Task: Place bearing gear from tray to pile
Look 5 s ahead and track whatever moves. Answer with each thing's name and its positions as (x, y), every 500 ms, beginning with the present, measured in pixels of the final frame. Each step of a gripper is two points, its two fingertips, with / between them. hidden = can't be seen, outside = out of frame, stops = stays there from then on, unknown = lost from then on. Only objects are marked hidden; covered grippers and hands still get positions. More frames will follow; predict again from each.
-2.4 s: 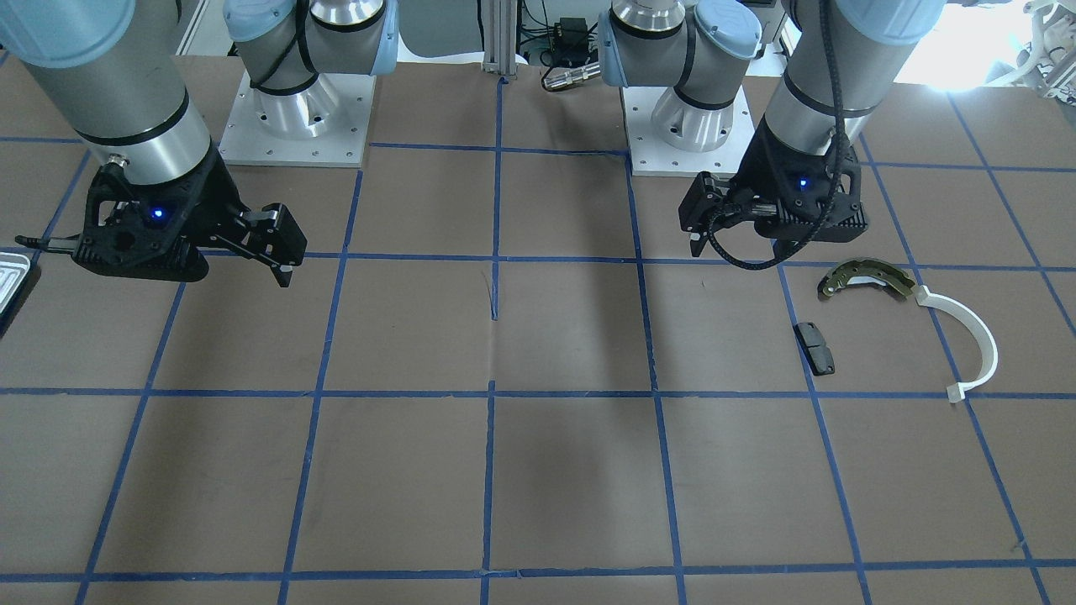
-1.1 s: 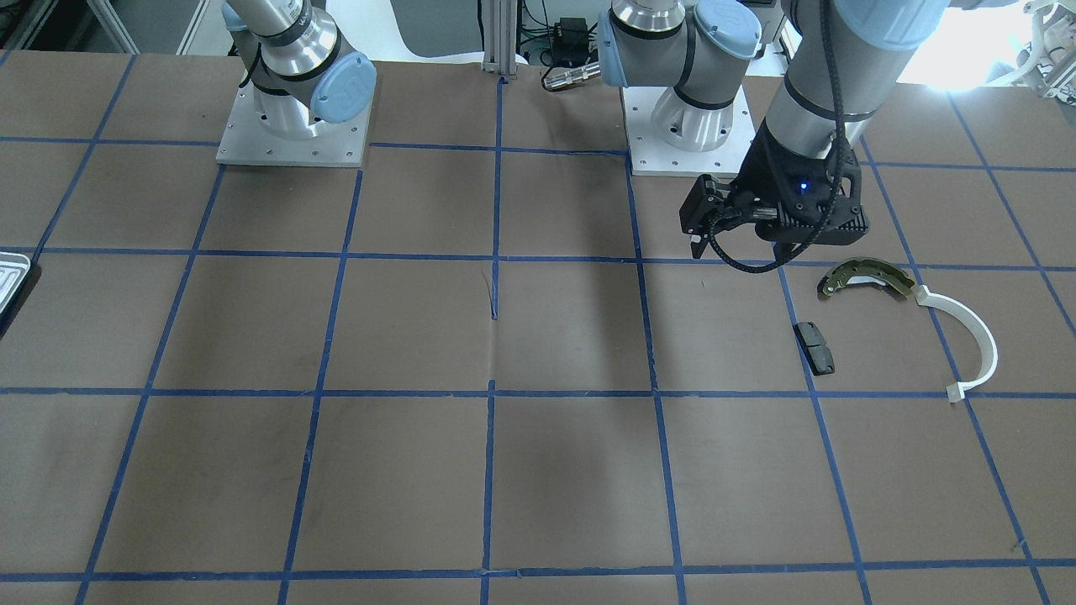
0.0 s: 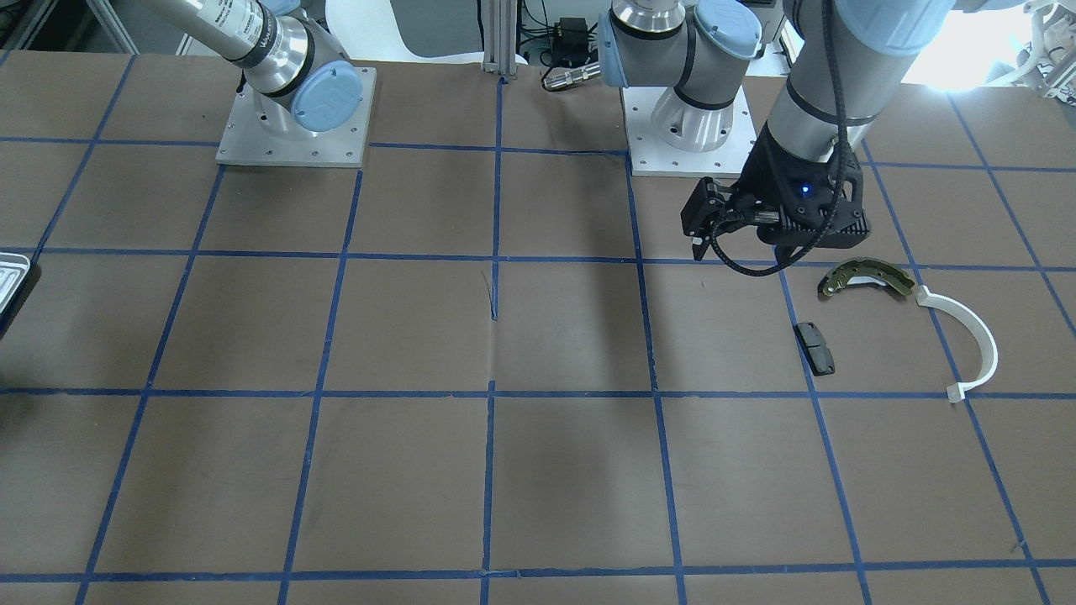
robot's left gripper: (774, 260)/(699, 256) (778, 257)/(702, 253) (781, 257)/(705, 253) (780, 257)/(704, 254) (780, 259)/(705, 255) (781, 260)/(705, 256) (781, 262)/(705, 258) (781, 264)/(705, 261) (782, 263)/(705, 260) (737, 303)/(664, 299) (642, 345)/(574, 337)
robot's right gripper: outside outside outside outside outside (152, 367)/(136, 364) (402, 363)/(387, 362) (516, 350)/(502, 351) (486, 382)/(429, 388) (203, 425)/(119, 432) (9, 378)/outside

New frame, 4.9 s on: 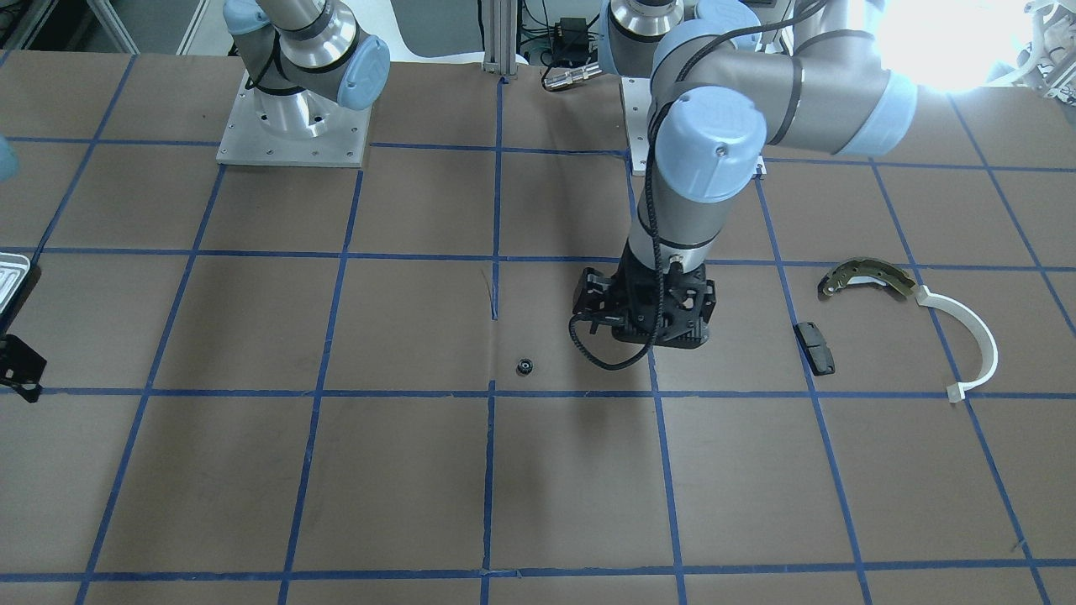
robot's left gripper: (665, 336)/(596, 329) (593, 368)/(530, 358) (561, 377)/(502, 366) (556, 378)/(502, 367) (547, 376)/(512, 369) (539, 375)/(524, 372) (611, 386)/(595, 383) (788, 388)/(771, 386) (877, 362)/(861, 361) (880, 355)/(865, 353) (873, 347)/(859, 346)
robot's right gripper: (39, 394)/outside outside outside outside outside outside outside outside (251, 432)/(231, 432) (475, 376)/(458, 376) (511, 345)/(496, 347)

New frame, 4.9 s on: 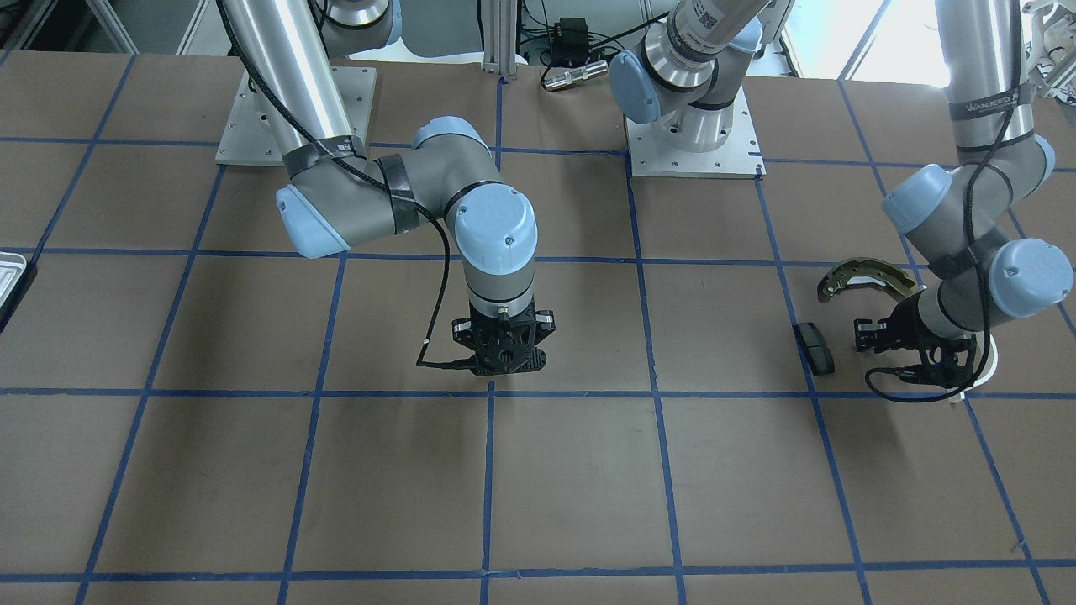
robot's left gripper: (872, 348)/(859, 347) (881, 348)/(856, 346) (907, 382)/(844, 374) (774, 399)/(705, 390) (629, 386)/(564, 374) (568, 375)/(509, 361) (551, 361)/(495, 348) (542, 361)/(497, 350) (537, 366)/(497, 356) (526, 366)/(510, 362) (591, 390)/(574, 386)
robot's right gripper: (510, 349)/(495, 350) (511, 351)/(472, 355) (387, 379)/(310, 386) (290, 313)/(196, 317) (307, 292)/(215, 298) (311, 288)/(221, 291) stops

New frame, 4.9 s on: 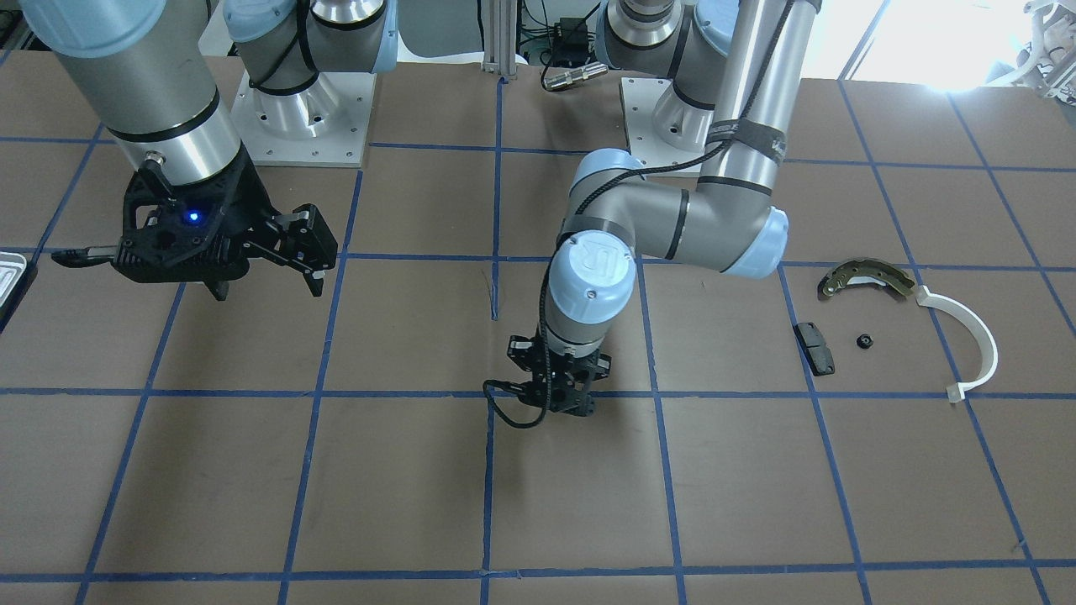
robot's left gripper: (561, 381)/(545, 378) (741, 404)/(724, 401) (894, 377)/(878, 375) (911, 362)/(897, 359) (898, 346)/(885, 344) (892, 341)/(879, 339) (885, 340)/(872, 337) (887, 340)/(870, 337) (915, 343)/(868, 336) (932, 365)/(872, 361) (862, 356)/(787, 351)

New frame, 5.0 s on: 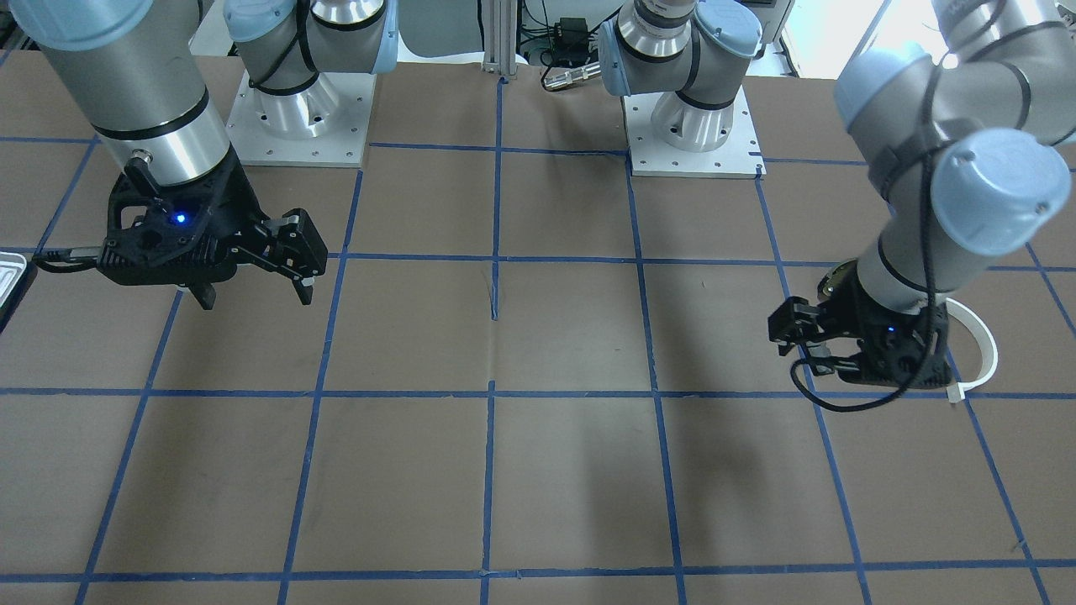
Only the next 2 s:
robot's left gripper: (861, 356)/(786, 350) (756, 297)/(677, 285) (766, 275)/(688, 264) (772, 246)/(696, 234) (767, 235)/(691, 224)
robot's right gripper: (304, 296)/(217, 300) (301, 297)/(212, 300) (288, 283)/(199, 284) stops

